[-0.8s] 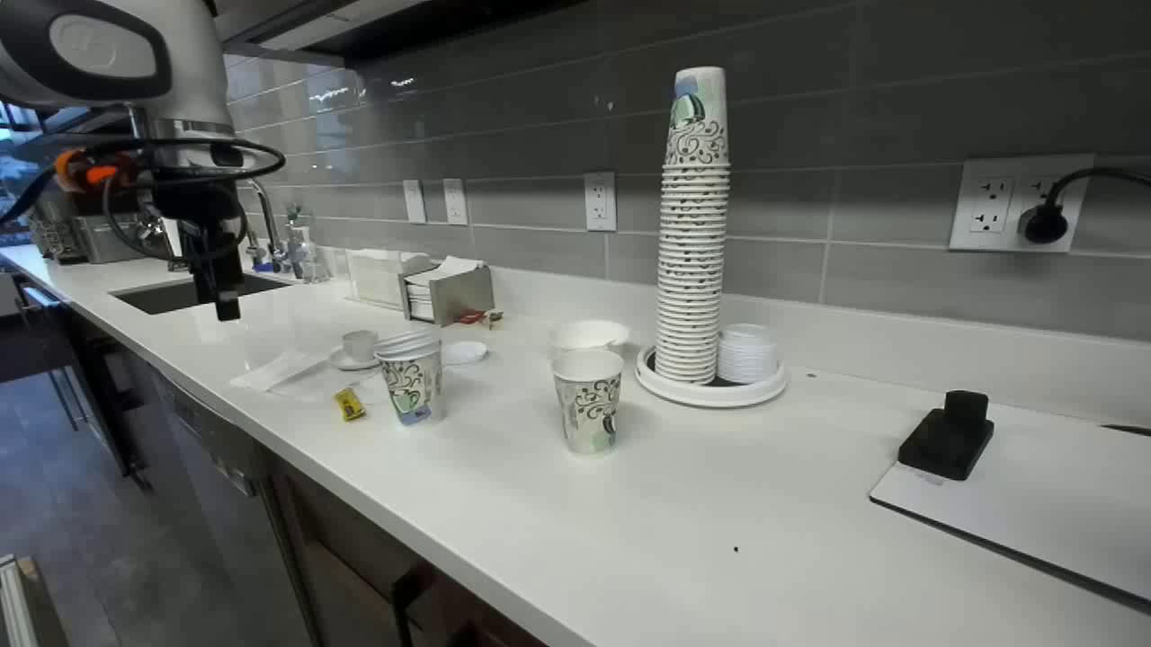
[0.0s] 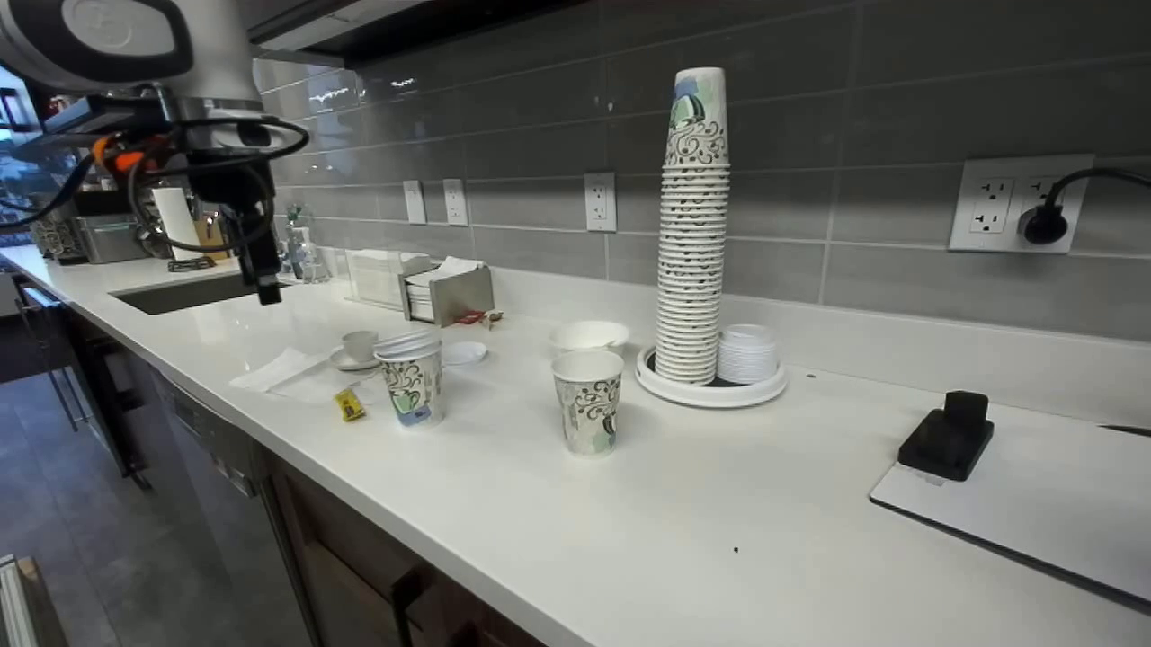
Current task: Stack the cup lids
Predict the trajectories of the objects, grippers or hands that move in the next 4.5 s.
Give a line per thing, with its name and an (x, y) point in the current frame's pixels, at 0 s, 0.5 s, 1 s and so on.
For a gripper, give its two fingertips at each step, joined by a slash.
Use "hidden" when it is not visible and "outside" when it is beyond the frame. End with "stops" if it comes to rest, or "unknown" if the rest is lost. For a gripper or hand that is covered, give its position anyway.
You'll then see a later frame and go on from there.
white plastic cup lid: (406, 343) (406, 343) (406, 343) (406, 343) (410, 339) (409, 288) (368, 266) (346, 273) (390, 292) (434, 318)
gripper: (273, 301)/(259, 284) (369, 291)/(360, 271) (390, 339)/(384, 317) (414, 350)/(409, 332) (416, 346)/(415, 343) (414, 302)/(414, 301) (381, 260)/(381, 260) (345, 287)/(345, 286) (389, 293)/(389, 292) (443, 332)/(443, 331)

